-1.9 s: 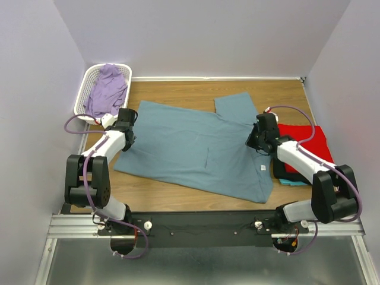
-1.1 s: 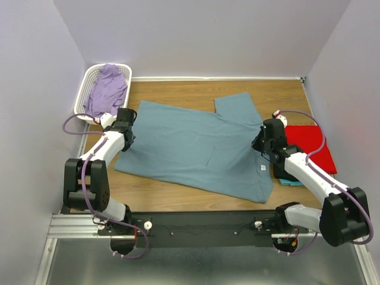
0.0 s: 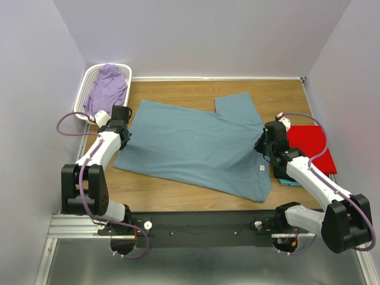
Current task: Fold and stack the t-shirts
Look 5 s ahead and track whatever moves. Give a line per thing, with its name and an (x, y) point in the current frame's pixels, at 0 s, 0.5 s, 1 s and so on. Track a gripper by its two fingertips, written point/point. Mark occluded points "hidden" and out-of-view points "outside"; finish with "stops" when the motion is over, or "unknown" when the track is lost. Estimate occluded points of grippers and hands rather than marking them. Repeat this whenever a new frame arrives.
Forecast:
robot's left gripper: (121, 142)/(121, 142) (121, 141)/(121, 141) (119, 141)/(126, 135) (129, 128)/(137, 122) (136, 130)/(144, 126) (137, 130)/(144, 125) (137, 130)/(144, 126) (137, 130)/(144, 126) (137, 130)/(144, 125) (136, 98)/(143, 94) (141, 100)/(146, 96)
robot's right gripper: (257, 143)/(257, 143) (256, 139)/(256, 139) (248, 141)/(260, 146) (233, 131)/(240, 133) (220, 141)/(225, 142) (221, 142)/(222, 142) (220, 141)/(220, 141) (213, 138)/(213, 138) (208, 138)/(212, 138) (224, 120)/(233, 123) (226, 117)/(234, 119)

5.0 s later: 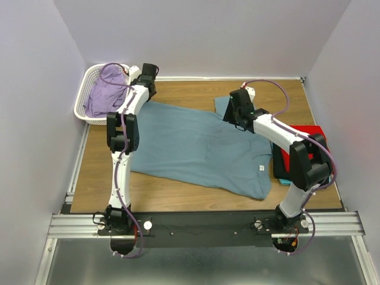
robot's left gripper: (141, 100)/(146, 96) (145, 103)/(147, 102) (145, 104)/(147, 103) (142, 107)/(146, 104) (142, 106)/(143, 105) (142, 105)/(143, 104) (143, 103)/(143, 103) (143, 105)/(143, 105) (140, 106)/(140, 106) (141, 105)/(141, 105) (141, 99)/(141, 99)
robot's right gripper: (226, 117)/(234, 119) (230, 115)/(238, 117) (232, 114)/(239, 117) (231, 113)/(239, 115) (230, 114)/(238, 117) (232, 114)/(239, 116) (238, 116)/(244, 119) (250, 112)/(257, 115) (252, 112)/(259, 115) (255, 111)/(255, 111) (258, 101)/(258, 101)

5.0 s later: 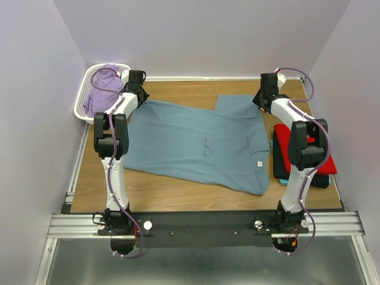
blue-grey t-shirt: (199, 143) (199, 143) (198, 146) (197, 149) (196, 153) stops
robot's left gripper: (141, 99)/(141, 99) (140, 103)/(140, 103) (137, 101)/(137, 101) (134, 107)/(134, 107) (132, 113)/(132, 113) (130, 120)/(130, 120) (130, 128)/(130, 128) (129, 129)/(129, 129) (129, 131)/(129, 131) (126, 139)/(133, 131) (153, 119)/(160, 114)
robot's right gripper: (258, 101)/(258, 101) (259, 109)/(259, 109) (263, 110)/(263, 110) (263, 119)/(263, 119) (263, 131)/(263, 131) (260, 139)/(260, 139) (257, 151)/(257, 151) (257, 153)/(257, 153) (260, 151)/(260, 151) (255, 151)/(264, 158) (257, 138)/(266, 144)

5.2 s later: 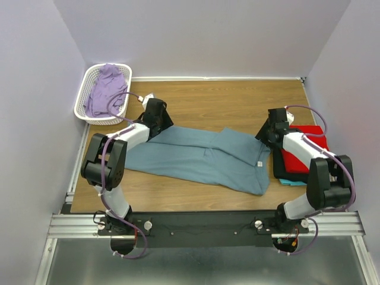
robot's left gripper: (163, 125)/(171, 122) (169, 128)/(176, 125) (169, 129)/(176, 126) (169, 129)/(177, 126) (169, 130)/(176, 127) (169, 131)/(176, 128) (167, 132)/(175, 129) (163, 133)/(171, 129) (156, 138)/(163, 135) (154, 137)/(161, 133) (146, 132)/(153, 128)
robot's right gripper: (258, 138)/(266, 143) (258, 136)/(263, 140) (259, 137)/(259, 137) (248, 140)/(248, 140) (239, 161)/(239, 161) (244, 175)/(244, 175) (244, 169)/(250, 172) (236, 163)/(242, 165) (230, 166)/(236, 168) (215, 164)/(222, 164) (204, 170)/(211, 170)

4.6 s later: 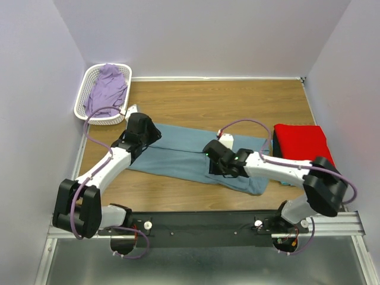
blue-grey t-shirt: (195, 157) (195, 157) (195, 157) (195, 157) (195, 157) (195, 154) (198, 153) (204, 154) (208, 154) (210, 154) (211, 148)
robot's left gripper: (152, 136)/(159, 132) (145, 132)/(152, 128) (143, 132)/(151, 128) (144, 133)/(151, 129) (149, 141)/(156, 137) (155, 150)/(160, 147) (165, 153)/(167, 153) (191, 169)/(193, 169) (218, 166)/(222, 166) (203, 152)/(208, 152) (196, 173)/(200, 173)
robot's right gripper: (211, 168)/(218, 168) (204, 170)/(211, 170) (208, 172)/(208, 172) (202, 166)/(203, 166) (212, 166)/(221, 167) (238, 160)/(246, 163) (234, 141)/(241, 144) (221, 110)/(228, 112) (211, 99)/(221, 101) (220, 103)/(232, 105) (220, 113)/(231, 115)

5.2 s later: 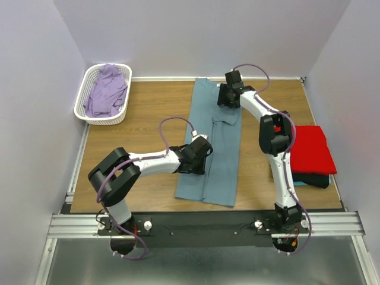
blue-grey t-shirt: (212, 143) (217, 137) (217, 137) (217, 137) (217, 137) (217, 137) (216, 137) (215, 138) (214, 139) (214, 139) (213, 143)
robot's left gripper: (201, 171)/(204, 172) (209, 161)/(213, 161) (197, 159)/(198, 159) (187, 172)/(189, 172) (184, 181)/(192, 183) (187, 188)/(188, 188) (187, 189)/(187, 189) (186, 188)/(186, 188) (185, 189)/(185, 189) (184, 191)/(184, 191) (184, 198)/(184, 198)
robot's right gripper: (219, 105)/(230, 107) (216, 98)/(231, 99) (229, 93)/(246, 97) (226, 159)/(239, 162) (232, 176)/(245, 179) (236, 189)/(249, 193) (243, 194)/(244, 194) (243, 190)/(244, 190) (240, 192)/(248, 195) (237, 196)/(244, 200) (239, 201)/(239, 201)

